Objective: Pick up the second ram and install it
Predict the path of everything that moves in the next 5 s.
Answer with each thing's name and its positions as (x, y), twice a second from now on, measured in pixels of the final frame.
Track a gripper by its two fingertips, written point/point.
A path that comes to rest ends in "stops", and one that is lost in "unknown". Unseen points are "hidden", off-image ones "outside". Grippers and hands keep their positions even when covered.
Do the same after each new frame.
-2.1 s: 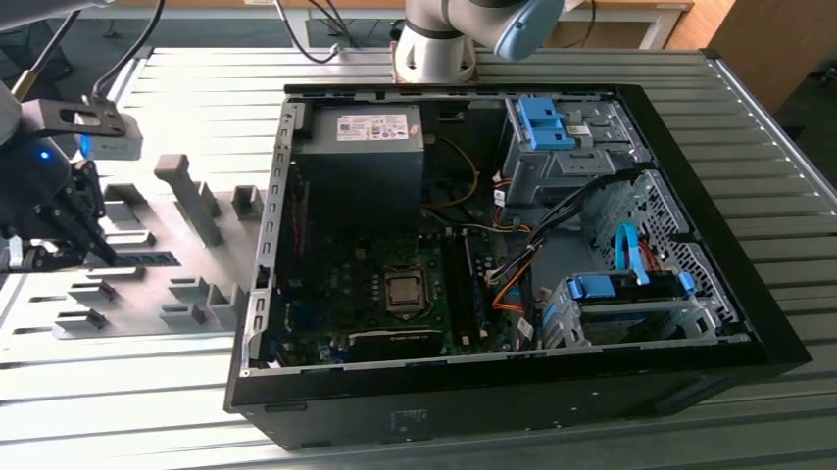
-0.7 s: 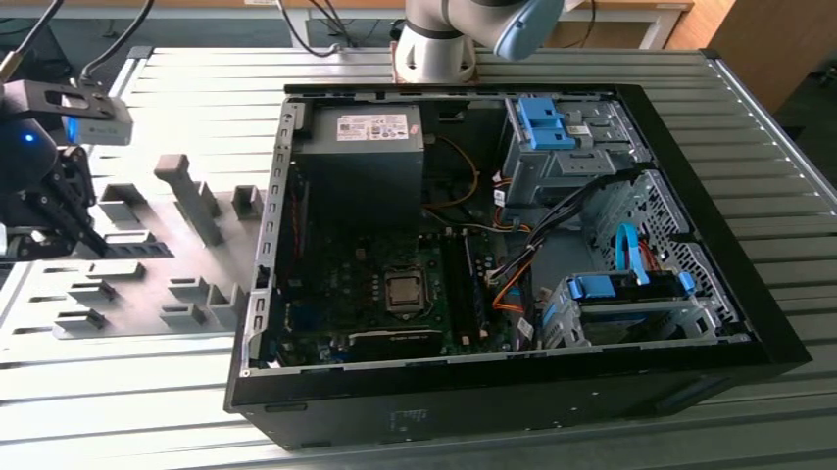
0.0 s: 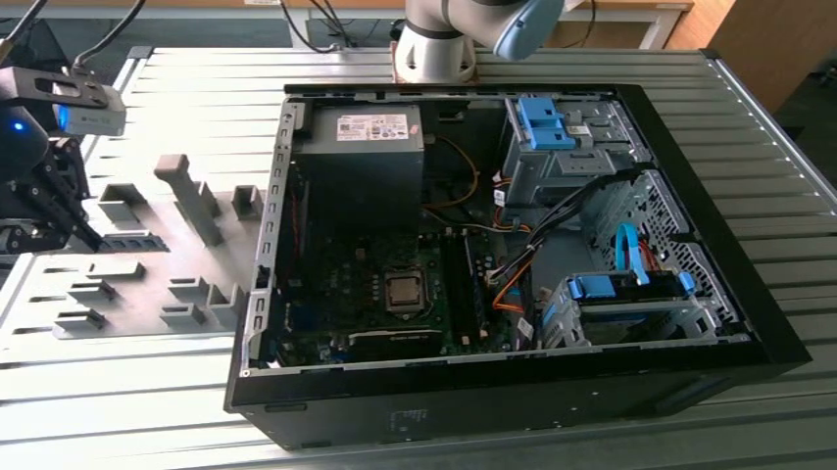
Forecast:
RAM stick: (97, 244) (94, 241) (91, 239) (90, 238) (90, 238) (89, 237) (85, 234) (80, 228) (73, 221) (65, 212) (57, 204)
gripper: (91, 253)/(90, 256) (87, 249)/(86, 253) (84, 246)/(83, 250) (84, 246)/(82, 249) (84, 246)/(82, 249) (83, 245)/(81, 249) (80, 242)/(78, 246) (74, 237)/(73, 241) (68, 231)/(66, 234) (59, 223)/(57, 227) (50, 214)/(48, 218)

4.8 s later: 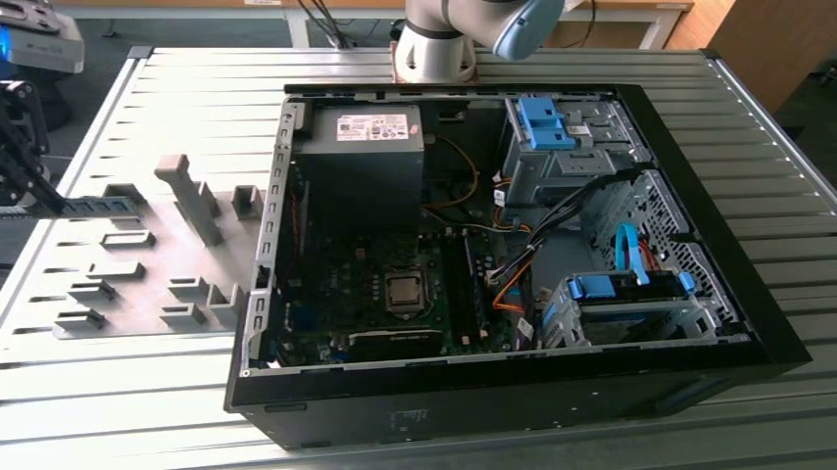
RAM stick: (60, 208) (52, 199) (43, 191) (34, 182) (25, 173) (18, 166) (16, 162) stops
gripper: (54, 218)/(52, 222) (45, 209)/(43, 213) (36, 201)/(34, 205) (28, 194)/(26, 198) (19, 185)/(17, 189) (11, 178)/(9, 182) (5, 172)/(3, 176) (5, 172)/(2, 176) (7, 172)/(4, 176) stops

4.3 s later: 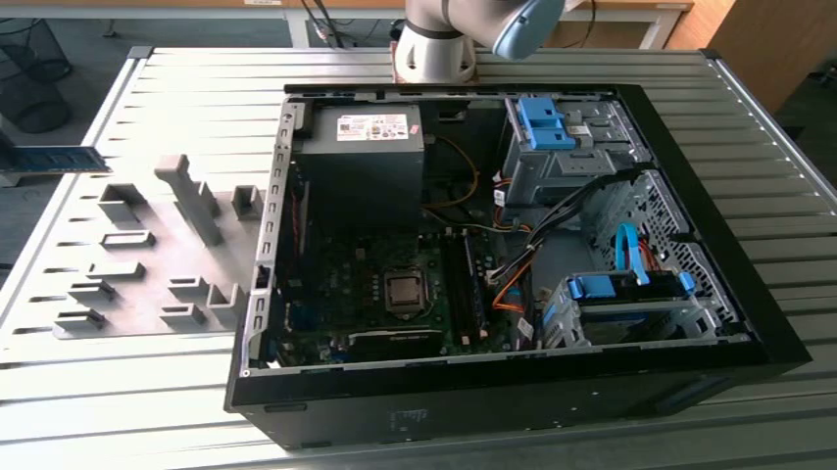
RAM stick: (16, 159) (18, 159) (20, 159) (22, 159) (24, 159) (26, 159) (29, 159) (31, 159) stops
gripper: (9, 172)/(6, 176) (11, 172)/(9, 176) (14, 172)/(11, 176) (16, 171)/(13, 175) (18, 171)/(15, 175) (20, 171)/(18, 175) (22, 171)/(20, 175) (24, 171)/(22, 175) stops

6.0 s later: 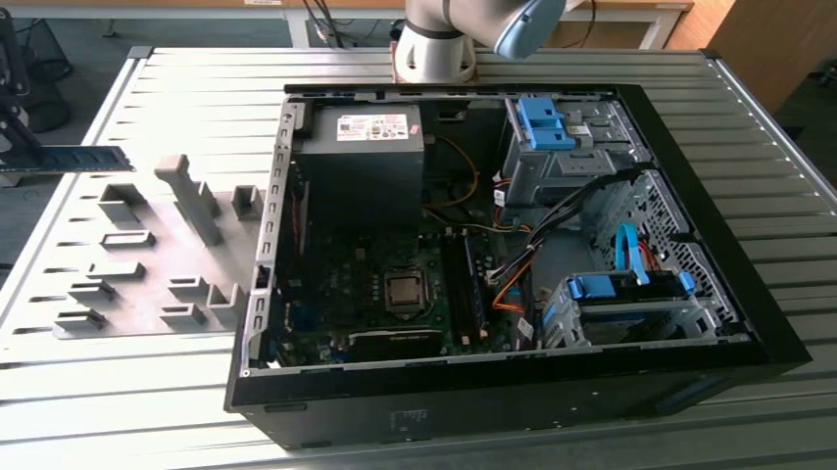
RAM stick: (41, 159) (43, 159) (45, 159) (47, 159) (50, 159) (55, 159) (59, 159) (62, 159) (65, 159) (69, 159) (73, 159)
gripper: (34, 171)/(31, 175) (36, 171)/(34, 175) (38, 171)/(36, 175) (41, 171)/(39, 175) (45, 171)/(43, 174) (50, 170)/(47, 174) (54, 170)/(52, 174) (58, 170)/(56, 174) (61, 170)/(59, 174) (64, 170)/(62, 174) (68, 170)/(66, 174)

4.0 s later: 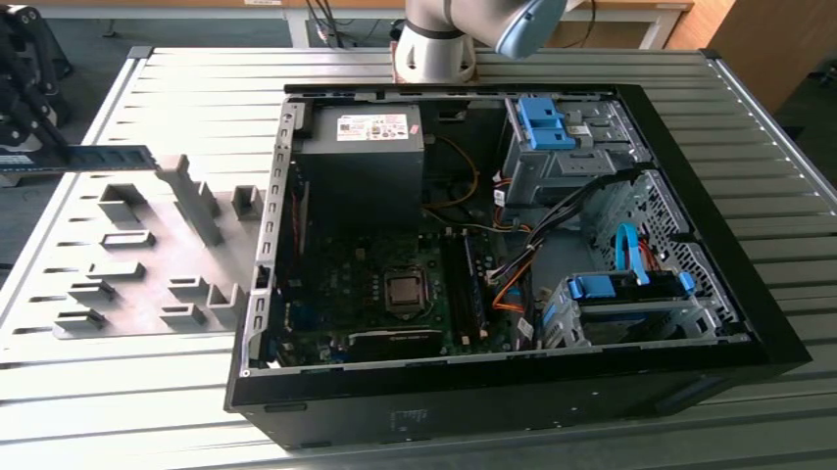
RAM stick: (65, 159) (69, 159) (73, 159) (76, 158) (80, 158) (83, 158) (87, 158) (91, 158) (96, 158) (102, 158) (107, 158)
gripper: (61, 170)/(59, 174) (64, 170)/(62, 174) (68, 170)/(66, 174) (72, 170)/(70, 174) (76, 170)/(74, 174) (81, 169)/(79, 173) (85, 169)/(83, 173) (89, 169)/(87, 173) (94, 169)/(92, 173) (100, 169)/(98, 173) (106, 169)/(104, 173)

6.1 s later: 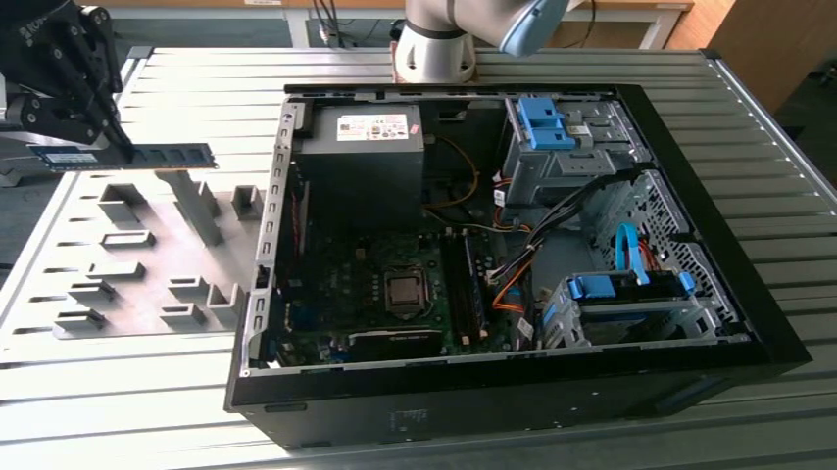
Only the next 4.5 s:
RAM stick: (123, 157) (129, 157) (135, 157) (141, 157) (147, 156) (153, 156) (158, 155) (165, 155) (170, 155) (175, 155)
gripper: (121, 168)/(119, 172) (128, 168)/(126, 172) (134, 168)/(132, 172) (140, 168)/(138, 171) (145, 167)/(144, 171) (151, 167)/(150, 171) (157, 167)/(155, 171) (162, 167)/(161, 171) (167, 167)/(166, 170) (172, 166)/(170, 170)

